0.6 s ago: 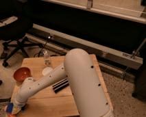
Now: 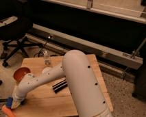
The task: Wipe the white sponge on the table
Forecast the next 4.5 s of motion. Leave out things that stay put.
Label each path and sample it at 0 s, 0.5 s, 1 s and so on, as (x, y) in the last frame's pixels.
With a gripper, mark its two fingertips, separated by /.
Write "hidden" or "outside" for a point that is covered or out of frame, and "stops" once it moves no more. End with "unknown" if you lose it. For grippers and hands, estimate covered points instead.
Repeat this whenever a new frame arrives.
white sponge: (15, 104) (19, 100) (23, 97) (27, 93) (33, 94) (39, 95) (42, 101) (40, 107) (35, 112) (30, 116)
robot's right gripper: (11, 107)/(11, 101) (13, 102)/(13, 97) (19, 97)/(19, 92) (24, 93)/(25, 89) (31, 93)/(31, 88) (38, 94)/(38, 90) (40, 100)/(41, 95) (38, 106)/(39, 101) (33, 112)/(33, 107) (26, 116)/(26, 110)

